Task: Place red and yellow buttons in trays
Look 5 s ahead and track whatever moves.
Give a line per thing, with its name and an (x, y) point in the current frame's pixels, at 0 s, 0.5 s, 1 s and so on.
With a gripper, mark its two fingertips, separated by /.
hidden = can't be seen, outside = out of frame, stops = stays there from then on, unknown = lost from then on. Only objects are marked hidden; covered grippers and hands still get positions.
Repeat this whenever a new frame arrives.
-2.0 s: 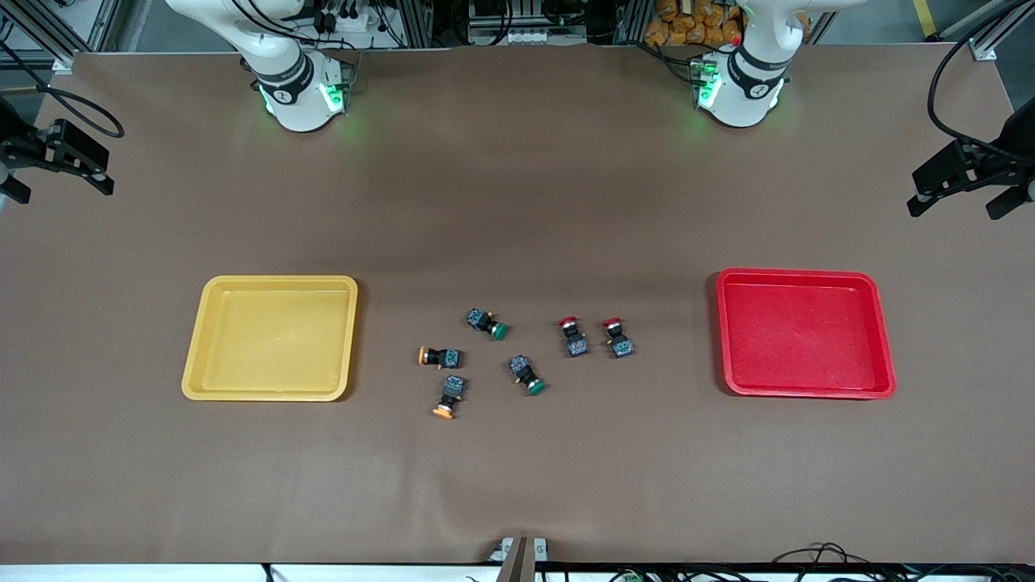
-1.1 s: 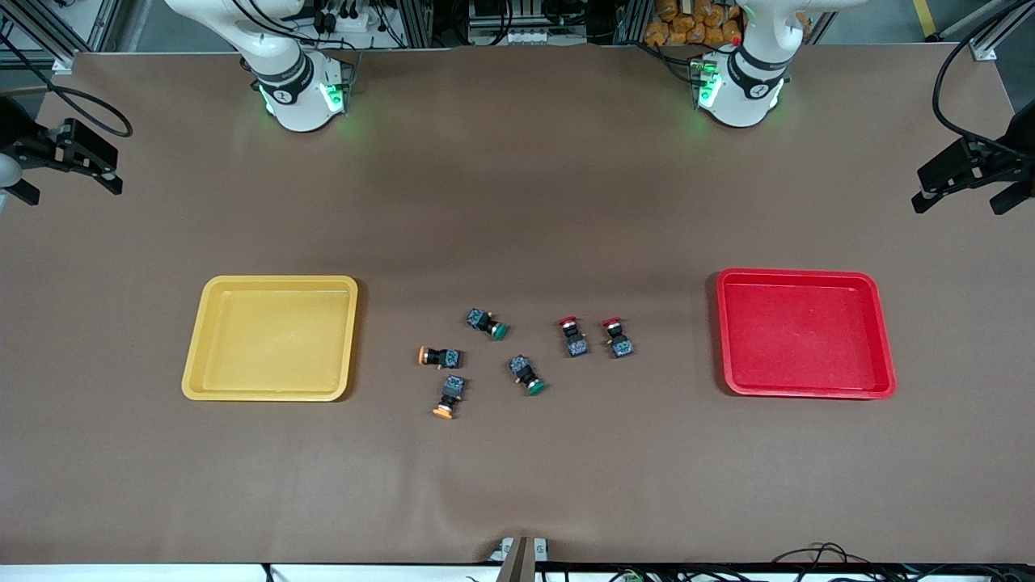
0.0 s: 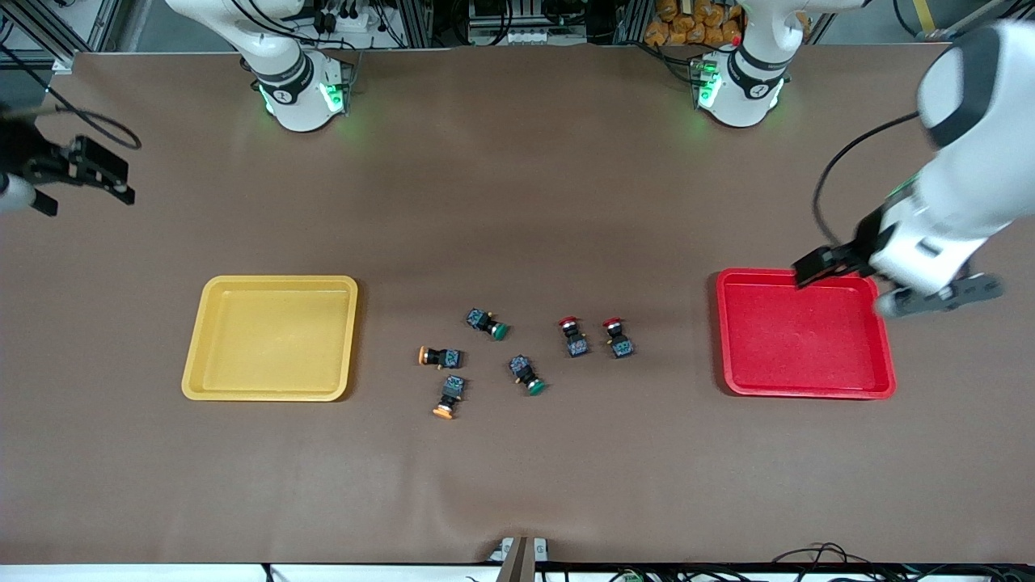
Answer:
red push button: (618, 336) (618, 336) (618, 336) (618, 336) (618, 336) (618, 336) (649, 348) (715, 356) (784, 356) (823, 354) (828, 354)
robot's left gripper: (803, 282)/(860, 272) (705, 328)/(753, 313) (665, 350)/(707, 331) (630, 359)/(668, 339) (606, 353)/(643, 335) (609, 353)/(634, 340) (634, 368)/(650, 359) (707, 373)/(726, 368) (778, 367)/(798, 367) (816, 363)/(836, 365) (816, 362)/(852, 367)
robot's right gripper: (61, 210)/(132, 199) (73, 238)/(136, 231) (77, 241)/(139, 234) (92, 236)/(144, 239) (114, 233)/(158, 244) (170, 271)/(208, 290) (257, 304)/(289, 335) (337, 319)/(360, 360) (388, 325)/(407, 365) (405, 324)/(418, 366) (420, 333)/(429, 373)

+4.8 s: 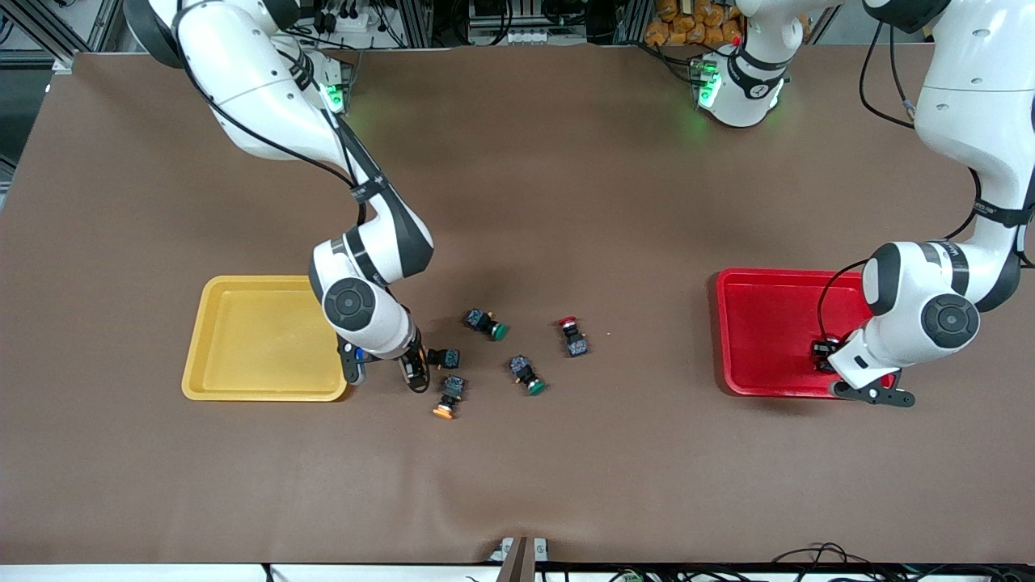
red push button: (572, 336) (572, 336) (572, 336) (572, 336) (572, 336) (573, 337) (573, 339) (574, 341) (604, 362) (683, 368) (781, 355)
yellow push button: (440, 357) (440, 357) (435, 353) (419, 357) (370, 349) (327, 340) (317, 327) (307, 315) stops
robot's left gripper: (818, 361)/(843, 364) (797, 358)/(846, 363) (722, 353)/(768, 350) (664, 351)/(706, 337) (595, 358)/(634, 341) (561, 358)/(599, 342) (557, 356)/(594, 341) (567, 356)/(583, 349) (602, 380)/(619, 373) (678, 388)/(696, 384) (775, 371)/(794, 371)
robot's right gripper: (413, 332)/(423, 374) (428, 334)/(436, 372) (432, 347)/(436, 363) (416, 351)/(421, 367) (354, 346)/(366, 361) (317, 338)/(329, 351) (295, 320)/(306, 333) (300, 312)/(311, 325) (295, 309)/(313, 329) (299, 316)/(317, 340) (308, 334)/(332, 367)

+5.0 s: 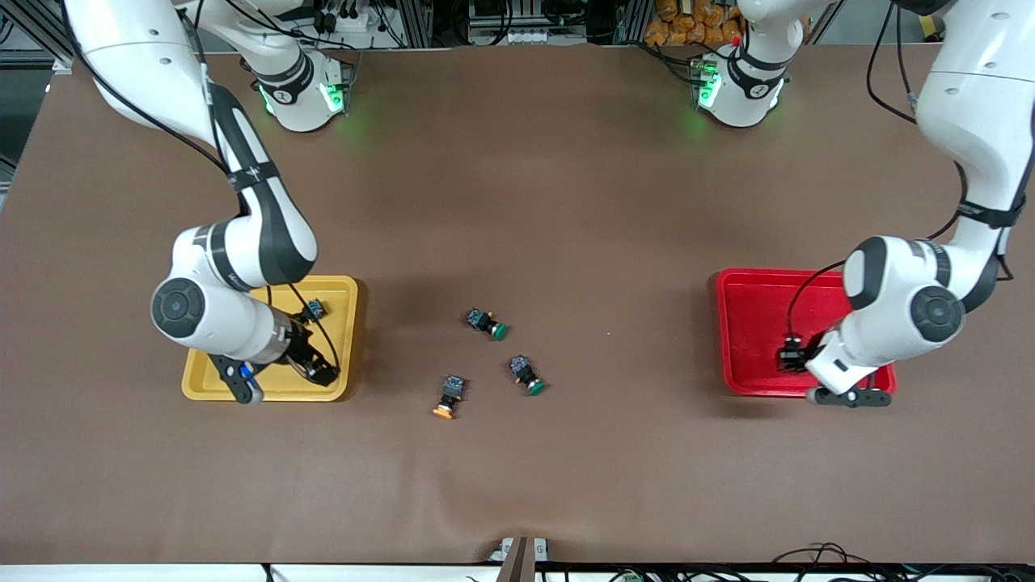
yellow push button: (450, 396) (450, 396) (450, 396) (450, 398) (442, 402) (412, 401) (364, 390) (317, 378) (298, 365) stops
robot's left gripper: (780, 369)/(800, 369) (780, 359)/(800, 361) (773, 358)/(817, 362) (836, 361)/(890, 363) (909, 311)/(973, 311) (953, 276)/(1025, 276) (928, 274)/(999, 277) (940, 254)/(1013, 255) (916, 243)/(986, 244) (913, 256)/(982, 256) (876, 268)/(945, 270)
robot's right gripper: (311, 338)/(336, 371) (352, 366)/(381, 398) (403, 387)/(436, 414) (433, 390)/(468, 411) (446, 398)/(463, 407) (405, 398)/(422, 409) (343, 383)/(361, 394) (310, 367)/(326, 380) (296, 357)/(310, 370) (288, 350)/(311, 370) (287, 365)/(321, 390)

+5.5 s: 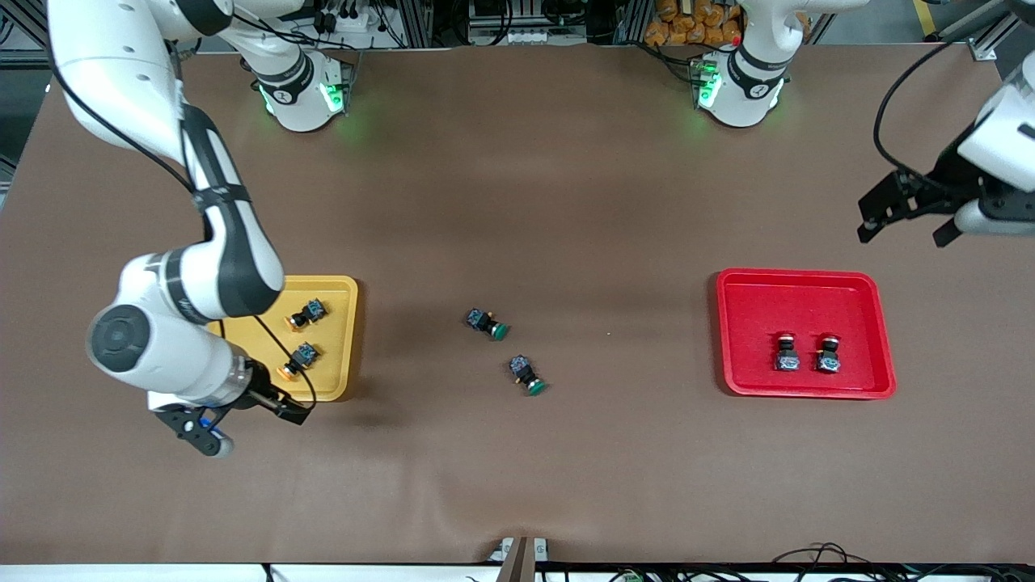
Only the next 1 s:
robot's left gripper: (863, 239)/(933, 242) (872, 193)/(943, 195) (903, 167)/(976, 170)
robot's right gripper: (268, 387)/(305, 414) (237, 378)/(283, 397) (140, 333)/(204, 331)

